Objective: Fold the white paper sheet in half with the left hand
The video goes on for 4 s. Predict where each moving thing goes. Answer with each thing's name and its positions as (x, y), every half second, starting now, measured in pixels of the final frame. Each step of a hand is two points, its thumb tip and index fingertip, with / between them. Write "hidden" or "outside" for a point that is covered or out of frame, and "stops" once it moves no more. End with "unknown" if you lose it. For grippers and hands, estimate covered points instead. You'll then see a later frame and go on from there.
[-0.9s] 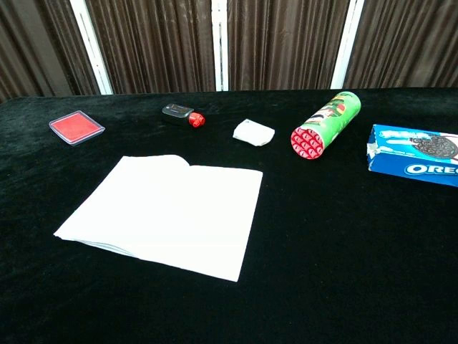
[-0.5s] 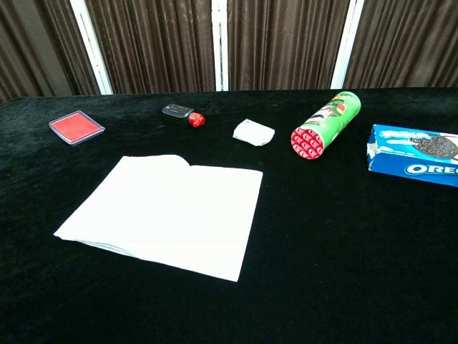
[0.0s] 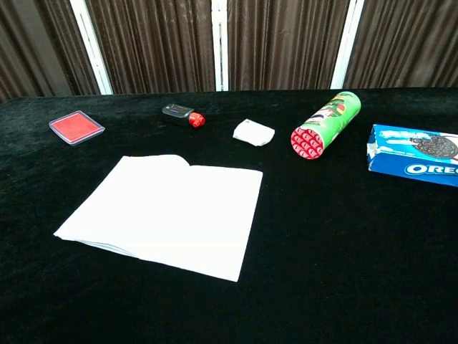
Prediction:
white paper notebook: (170, 211) (170, 211) (170, 211) (170, 211) (170, 211) (181, 203) (183, 196) (201, 204) (212, 214)
left robot hand: outside outside (61, 247)/(107, 170) (76, 248)/(120, 177) (91, 245)/(131, 184) (102, 225)/(141, 177) (115, 204)/(154, 146) (134, 201)/(174, 125) (118, 203)/(159, 119)

